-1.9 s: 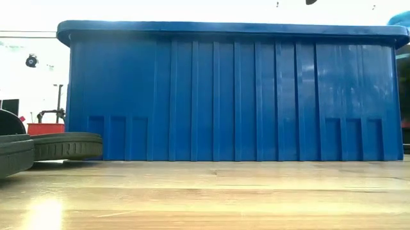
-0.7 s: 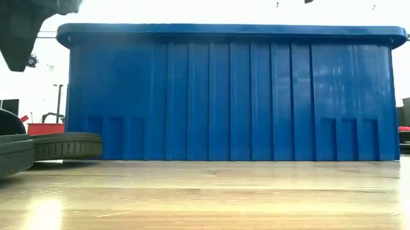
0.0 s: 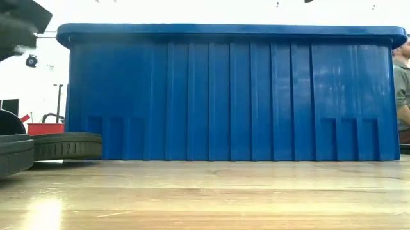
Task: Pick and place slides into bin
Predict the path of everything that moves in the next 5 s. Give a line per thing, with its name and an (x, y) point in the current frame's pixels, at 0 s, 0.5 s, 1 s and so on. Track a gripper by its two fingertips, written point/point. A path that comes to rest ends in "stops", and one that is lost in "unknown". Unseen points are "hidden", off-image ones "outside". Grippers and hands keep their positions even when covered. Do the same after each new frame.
black slide sandal: (42, 141) (42, 141) (40, 140) (35, 138) (26, 109) (28, 75) (29, 54) hidden hidden hidden (194, 18)

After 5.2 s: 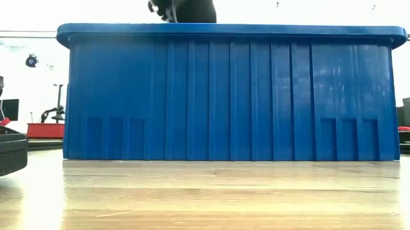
left gripper: (192, 10)/(184, 10) (181, 57)/(174, 57) (179, 93)/(172, 93) (175, 117)/(168, 117) (169, 131)/(162, 129) (169, 134)/(159, 132) (174, 132)/(156, 129) (178, 124)/(159, 121) (183, 115)/(163, 113) (179, 98)/(160, 96) (170, 75)/(154, 74)

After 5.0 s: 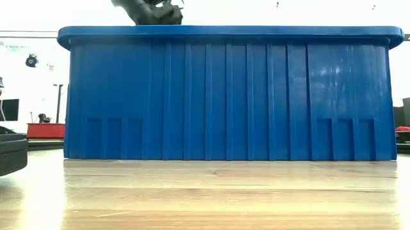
black slide sandal: (8, 154) (8, 154) (8, 154) (8, 154) (8, 154) (8, 154) (8, 154) (8, 154) (8, 154) (5, 152) (3, 130)
left gripper: (170, 75)/(154, 74) (143, 33)/(138, 31) outside outside outside outside outside outside outside outside outside
right gripper: outside outside (316, 9)/(322, 7) (320, 11)/(327, 9) stops

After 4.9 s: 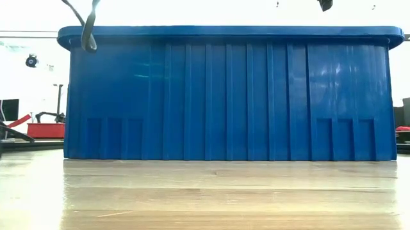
black slide sandal: (0, 147) (16, 64) hidden hidden hidden hidden hidden hidden hidden hidden hidden
left gripper: outside outside outside outside outside outside (200, 89)/(193, 89) (203, 116)/(195, 115) (203, 125)/(195, 124) (205, 129)/(195, 127) (206, 120)/(192, 119)
right gripper: (324, 11)/(330, 8) (324, 11)/(330, 8) (324, 12)/(331, 10) (324, 14)/(331, 11) (325, 16)/(332, 13) (326, 18)/(333, 15) stops

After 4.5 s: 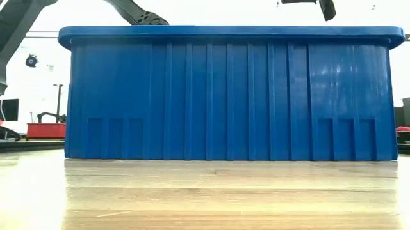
left gripper: (205, 129)/(195, 127) (206, 120)/(192, 119) (208, 112)/(188, 110) (205, 104)/(187, 102) (203, 96)/(186, 94) (195, 70)/(180, 69) (180, 26)/(172, 24) outside outside outside outside
right gripper: (326, 20)/(333, 17) (326, 20)/(333, 17) (326, 20)/(333, 17) (326, 20)/(333, 17) (326, 20)/(333, 17) (326, 21)/(333, 18) (320, 21)/(327, 18) outside outside outside (355, 17)/(362, 16)

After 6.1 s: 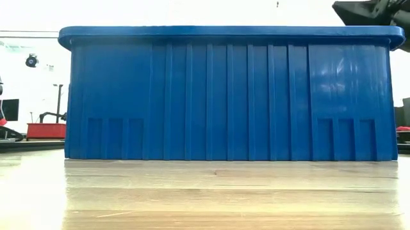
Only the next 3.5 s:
left gripper: outside outside outside (116, 6)/(111, 6) (103, 18)/(98, 18) (104, 26)/(99, 26) stops
right gripper: (332, 6)/(337, 3) (330, 12)/(335, 8) (328, 17)/(332, 12) (326, 20)/(331, 15) stops

